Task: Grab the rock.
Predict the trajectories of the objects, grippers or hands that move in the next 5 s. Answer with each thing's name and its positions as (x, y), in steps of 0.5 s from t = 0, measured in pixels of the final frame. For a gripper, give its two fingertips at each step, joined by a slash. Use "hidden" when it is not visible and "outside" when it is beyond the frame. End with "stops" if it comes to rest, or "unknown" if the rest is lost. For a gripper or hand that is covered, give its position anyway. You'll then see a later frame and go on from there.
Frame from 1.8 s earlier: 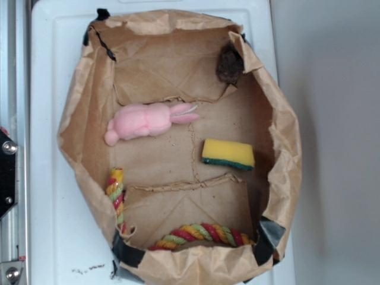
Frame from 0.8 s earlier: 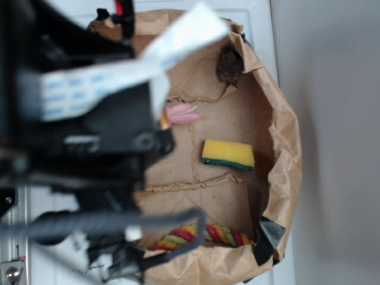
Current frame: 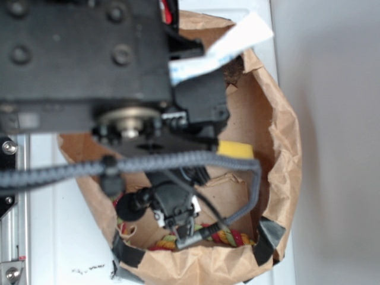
robot gripper: (157, 145)/(193, 110) (156, 143)/(192, 109) (155, 141)/(190, 107) (154, 137)/(190, 104) (161, 122)/(197, 89) (178, 99)/(210, 66) (178, 98)/(208, 67) (182, 88)/(212, 58) (201, 64)/(230, 34) stops

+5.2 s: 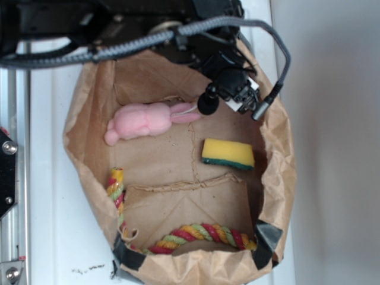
robot gripper: (203, 63)/(233, 33) (182, 79)/(208, 49) (179, 83)/(205, 53) (200, 83)/(223, 55) (220, 83)/(241, 56) (227, 83)/(247, 56) (220, 83)/(240, 56) (218, 81)/(242, 54) (218, 80)/(242, 53) (219, 81)/(243, 54) (221, 82)/(242, 57)

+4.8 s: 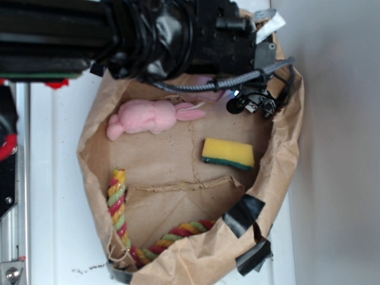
robot gripper: (221, 82)/(243, 56) (221, 83)/(241, 59) (220, 84)/(238, 61) (184, 81)/(206, 60) (139, 84)/(166, 63) (141, 94)/(172, 71) (159, 96)/(193, 70) (180, 92)/(212, 61) (199, 92)/(227, 62) (211, 91)/(236, 63) (218, 91)/(240, 65)

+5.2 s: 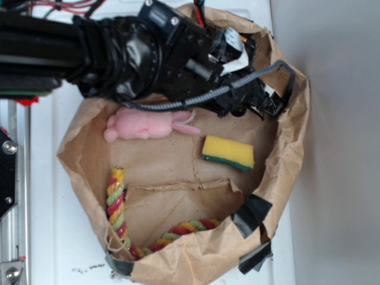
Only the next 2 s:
robot gripper: (218, 91)/(239, 65) (219, 86)/(236, 66) (209, 81)/(227, 61) (183, 81)/(206, 64) (164, 101)/(191, 84)

